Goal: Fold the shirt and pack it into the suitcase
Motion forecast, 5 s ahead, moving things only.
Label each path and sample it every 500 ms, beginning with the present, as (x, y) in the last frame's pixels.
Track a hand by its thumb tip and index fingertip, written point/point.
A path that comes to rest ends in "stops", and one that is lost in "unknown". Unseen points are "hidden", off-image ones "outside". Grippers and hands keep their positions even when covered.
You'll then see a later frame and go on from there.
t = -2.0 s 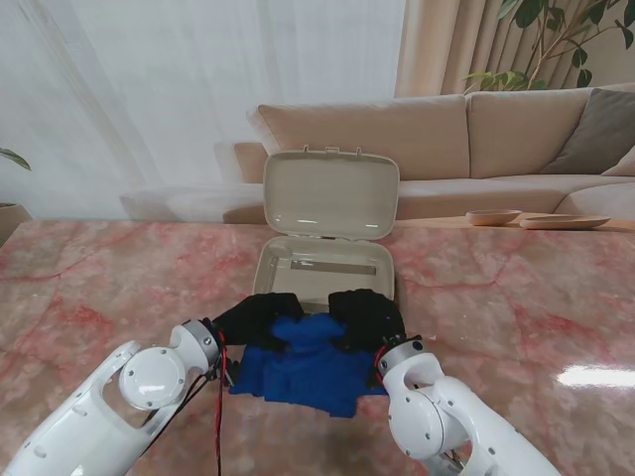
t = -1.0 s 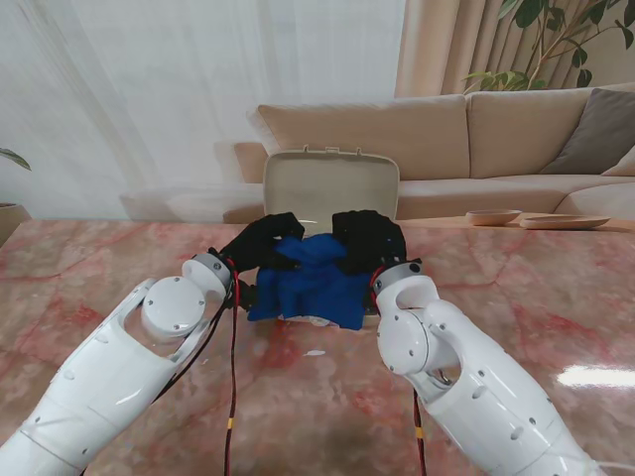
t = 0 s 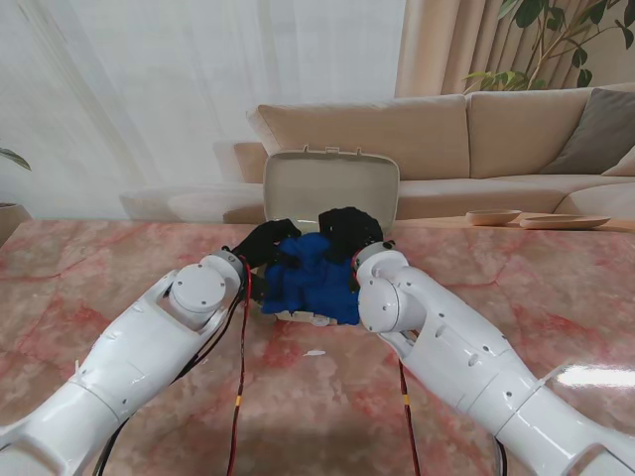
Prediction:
left hand: (299, 263)/(300, 236) (298, 262)/(299, 237) (299, 257)/(301, 236) (300, 253)/(302, 235) (299, 247)/(301, 231) (295, 240)/(298, 224) (285, 235)/(288, 217) (298, 234)/(300, 216) (302, 259)/(302, 240) (311, 277)/(314, 261) (301, 276)/(303, 260)
right hand: (325, 256)/(322, 231) (321, 255)/(320, 232) (322, 256)/(323, 233) (323, 257)/(326, 234) (324, 258)/(328, 236) (324, 257)/(331, 237) (326, 250)/(337, 230) (324, 256)/(336, 233) (325, 280)/(334, 258) (329, 288)/(337, 268) (341, 281)/(350, 264)

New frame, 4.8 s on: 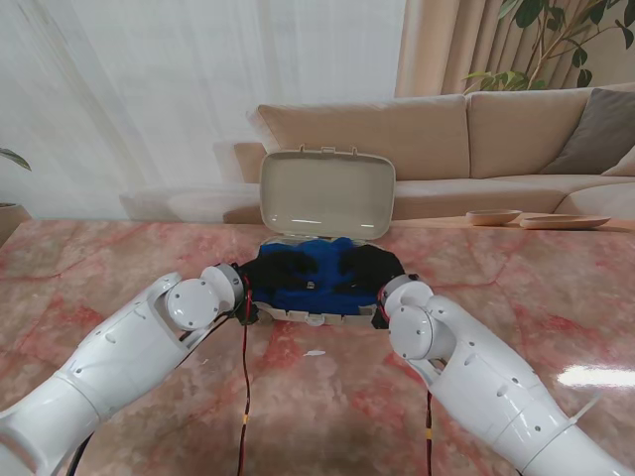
left hand: (313, 286)/(316, 269) (281, 262)/(282, 246) (243, 275)/(243, 265) (241, 288)/(241, 281) (246, 298)/(244, 290) (246, 307)/(243, 298) (244, 313)/(241, 304) (242, 310)/(239, 302) (239, 294)/(237, 288) (242, 284)/(239, 279) (246, 287)/(241, 281)
right hand: (334, 289)/(341, 271) (352, 270)/(364, 254) (381, 275)/(396, 266) (382, 284)/(396, 278) (378, 289)/(392, 282) (372, 298)/(388, 289) (368, 312)/(384, 298) (368, 311)/(383, 296) (371, 290)/(387, 280) (370, 278)/(384, 272) (365, 284)/(381, 276)

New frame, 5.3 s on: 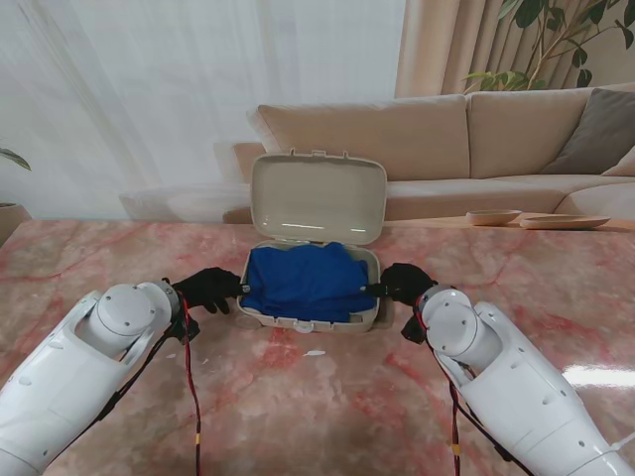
blue shirt: (307, 284) (303, 296) (300, 306) (298, 310) stops
small beige suitcase: (314, 243) (311, 254) (307, 263) (303, 268) (302, 270) (302, 270) (302, 270) (302, 270) (302, 270) (302, 274) (303, 279)
left hand: (248, 289)/(241, 283) (244, 306)/(236, 294) (239, 318)/(230, 303) (230, 324)/(224, 309) (213, 321)/(213, 309) (198, 312)/(195, 299) (195, 301)/(188, 286) (199, 303)/(192, 287) (202, 307)/(195, 290) (204, 309)/(196, 292) (204, 312)/(197, 296)
right hand: (362, 289)/(381, 279) (359, 312)/(379, 300) (358, 333)/(377, 315) (362, 340)/(377, 324) (379, 315)/(390, 306) (390, 261)/(405, 252) (379, 217)/(397, 204) (365, 214)/(384, 203) (360, 215)/(380, 203) (364, 222)/(381, 205) (367, 231)/(383, 210)

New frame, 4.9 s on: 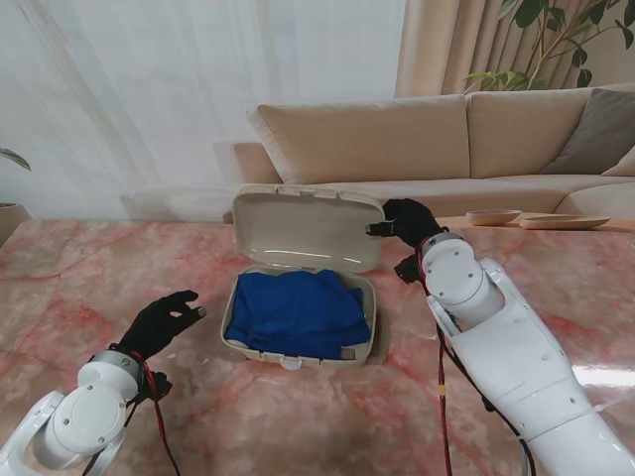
small beige suitcase: (303, 278) (303, 284) (303, 289) (302, 294) (301, 300) (300, 305) (299, 309) (298, 312) (298, 314) stops
left hand: (204, 311)/(197, 296) (204, 314)/(197, 298) (204, 317)/(196, 302) (204, 319)/(196, 304) (204, 321)/(196, 306) (204, 323)/(197, 308) (203, 323)/(195, 308) (198, 323)/(190, 308) stops
right hand: (366, 229)/(383, 208) (369, 239)/(383, 217) (368, 250)/(381, 225) (367, 260)/(377, 233) (366, 271)/(375, 241) (367, 282)/(378, 254) (371, 295)/(383, 268) (375, 308)/(386, 283) (378, 320)/(388, 297) (380, 329)/(391, 307) (375, 310)/(387, 288)

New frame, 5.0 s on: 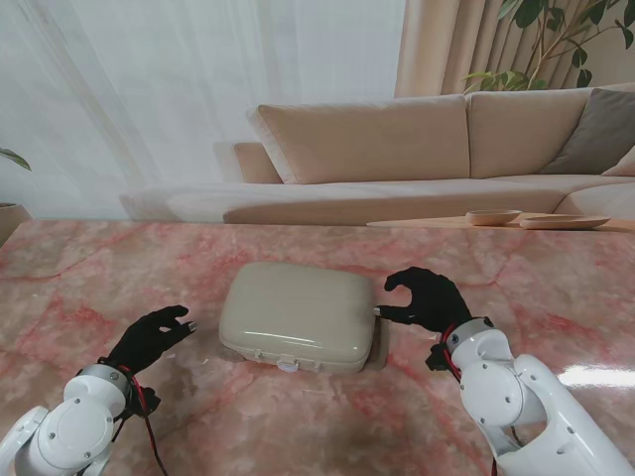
left hand: (195, 325)/(188, 310) (196, 325)/(189, 310) (197, 326)/(192, 311) (198, 327)/(195, 311) (213, 329)/(224, 312) (231, 354)/(252, 340) (244, 383)/(263, 371) (255, 394)/(275, 381) (263, 395)/(282, 382) (270, 385)/(285, 372) (274, 383)/(289, 371)
right hand: (375, 310)/(387, 288) (309, 311)/(316, 284) (289, 324)/(293, 299) (283, 329)/(285, 305) (284, 331)/(283, 308) (283, 331)/(282, 310) (281, 331)/(279, 310) stops

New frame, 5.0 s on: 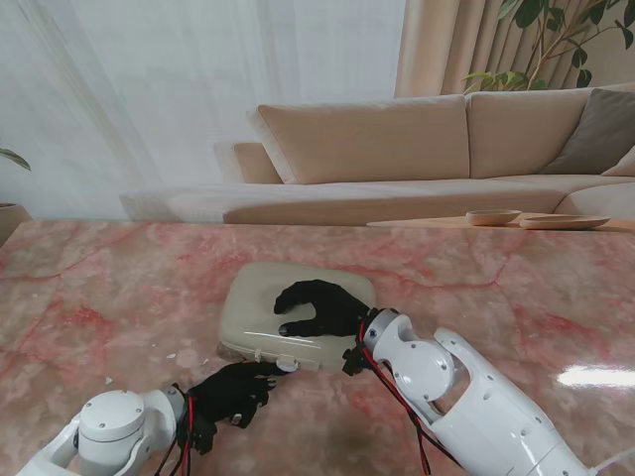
left hand: (274, 383)/(289, 371) (273, 384)/(288, 371) (273, 388)/(294, 371) (273, 384)/(294, 371) (273, 380)/(294, 369) (272, 373)/(294, 359) (266, 363)/(288, 346) (250, 342)/(270, 326) (227, 310)/(241, 297) (206, 282)/(211, 272) (204, 275)/(207, 263)
right hand: (279, 330)/(276, 311) (279, 331)/(276, 312) (278, 331)/(275, 312) (278, 331)/(275, 312) (278, 330)/(275, 312) (278, 330)/(275, 312) (283, 322)/(282, 304) (305, 300)/(308, 283) (341, 278)/(347, 261) (375, 268)/(383, 253) (396, 266)/(406, 252)

